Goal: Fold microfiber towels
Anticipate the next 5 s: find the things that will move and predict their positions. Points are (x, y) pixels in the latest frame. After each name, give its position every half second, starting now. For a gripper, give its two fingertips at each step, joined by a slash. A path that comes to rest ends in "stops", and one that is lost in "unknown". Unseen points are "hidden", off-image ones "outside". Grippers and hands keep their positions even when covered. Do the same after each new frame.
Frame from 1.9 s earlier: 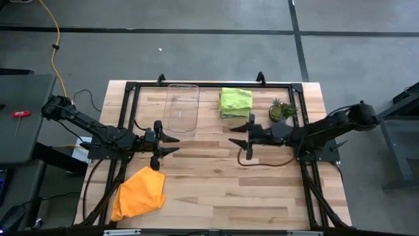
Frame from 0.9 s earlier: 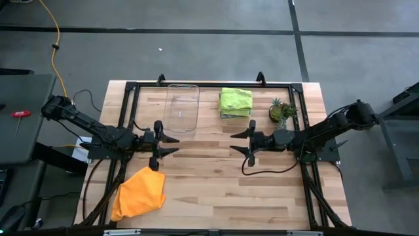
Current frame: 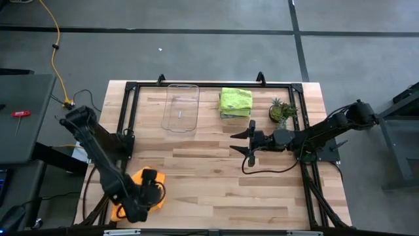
orange microfiber towel: (139, 194) (139, 194) (145, 192) (155, 190) (165, 187) (166, 187) (166, 187) (167, 187) (195, 186) stops
robot's left gripper: (159, 190)/(156, 201) (145, 193)/(143, 200) (154, 187)/(154, 187) (160, 187)/(160, 187) (201, 183)/(201, 183) (203, 175)/(203, 175) (163, 187)/(163, 187) (167, 186)/(167, 186) (202, 184)/(202, 184) (174, 188)/(174, 188) (159, 184)/(159, 193)

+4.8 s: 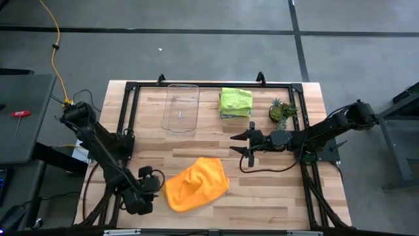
orange microfiber towel: (197, 186) (197, 186) (197, 186) (196, 183) (196, 180) (198, 176) (201, 173) (196, 177) stops
robot's left gripper: (158, 189)/(158, 195) (161, 182)/(160, 191) (162, 184)/(162, 193) (163, 184)/(163, 189) (161, 175)/(161, 175) (184, 147)/(184, 147) (174, 189)/(174, 189) (166, 195)/(166, 195) (171, 190)/(171, 190) stops
robot's right gripper: (229, 147)/(230, 139) (229, 145)/(230, 137) (229, 145)/(230, 137) (229, 145)/(230, 137) (229, 145)/(230, 136) (229, 144)/(230, 136) (229, 145)/(230, 137) (228, 148)/(229, 141) (220, 160)/(221, 153) (217, 161)/(216, 154) (215, 160)/(215, 156)

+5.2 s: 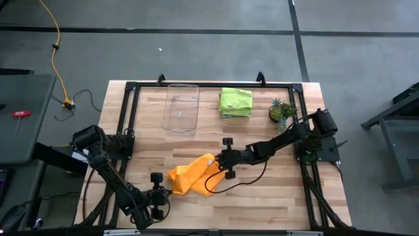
orange microfiber towel: (197, 174) (197, 174) (204, 161) (210, 141) (206, 139) (182, 147) (172, 146) (185, 150) (182, 150) (180, 147) (177, 142)
robot's left gripper: (172, 191)/(172, 191) (174, 187)/(174, 187) (170, 148)/(170, 148) (172, 124)/(172, 124) (170, 126)/(170, 126) (161, 118)/(161, 118) (164, 122)/(164, 122) (166, 126)/(166, 126) (167, 128)/(167, 128) (164, 121)/(164, 121) (159, 112)/(159, 112)
robot's right gripper: (215, 160)/(215, 158) (215, 159)/(215, 158) (229, 133)/(229, 133) (245, 122)/(245, 122) (254, 133)/(254, 133) (260, 130)/(260, 130) (249, 141)/(249, 141) (227, 157)/(228, 150) (212, 163)/(212, 152) (198, 178)/(196, 166) (180, 189)/(178, 182)

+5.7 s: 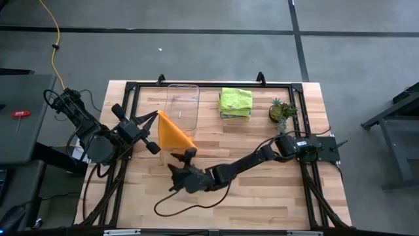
orange microfiber towel: (173, 136) (173, 136) (173, 136) (174, 134) (174, 133) (173, 132) (173, 132) (181, 138) (193, 148) (205, 158) (214, 155)
robot's left gripper: (158, 111)/(158, 111) (158, 111)/(158, 111) (158, 111)/(158, 111) (159, 109)/(159, 109) (159, 104)/(159, 104) (159, 104)/(159, 104) (159, 104)/(159, 104) (160, 105)/(160, 105) (157, 114)/(157, 114) (169, 131)/(169, 131) (199, 117)/(199, 117)
robot's right gripper: (168, 163)/(171, 153) (164, 167)/(169, 156) (162, 165)/(167, 155) (161, 163)/(165, 154) (163, 157)/(167, 150) (159, 160)/(162, 154) (161, 154)/(164, 149) (160, 155)/(160, 155) (186, 161)/(186, 161) (235, 147)/(235, 147) (246, 137)/(246, 137)

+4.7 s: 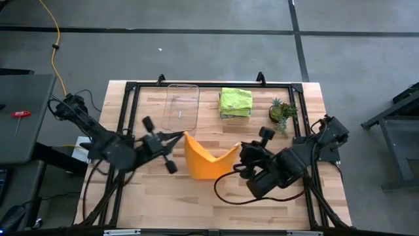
orange microfiber towel: (209, 162) (217, 150) (224, 137) (224, 140) (219, 153) (215, 166) (214, 168) (213, 171) stops
robot's left gripper: (184, 131)/(184, 131) (204, 110)/(204, 110) (209, 111)/(209, 111) (213, 124)/(213, 124) (202, 157)/(202, 157) (185, 180)/(185, 180) (182, 190)/(182, 190) (179, 195)/(179, 196) (175, 194)/(176, 200) (183, 181)/(184, 187) (198, 182)/(198, 182)
robot's right gripper: (242, 142)/(242, 142) (248, 132)/(248, 132) (263, 120)/(263, 120) (264, 123)/(264, 123) (258, 151)/(258, 151) (246, 180)/(246, 180) (240, 189)/(240, 189) (238, 193)/(238, 193) (239, 194)/(241, 187) (248, 176)/(249, 170) (240, 151)/(240, 151)

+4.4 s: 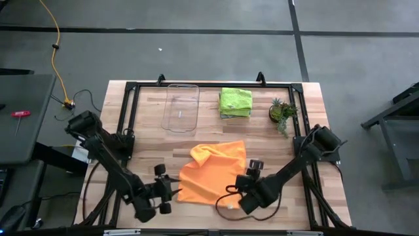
robot's left gripper: (181, 181)/(182, 188) (197, 182)/(197, 182) (198, 186)/(198, 186) (196, 192)/(196, 192) (201, 185)/(201, 185) (197, 184)/(197, 184) (194, 178)/(194, 178) (195, 174)/(195, 174) (185, 189)/(185, 189) (174, 207)/(172, 210) (182, 206)/(178, 214)
robot's right gripper: (245, 180)/(247, 173) (242, 151)/(243, 151) (239, 145)/(239, 145) (248, 137)/(248, 137) (249, 131)/(249, 131) (238, 171)/(238, 171) (234, 200)/(234, 200) (240, 210)/(240, 210) (243, 212)/(243, 212) (239, 204)/(239, 204) (239, 203)/(239, 203)

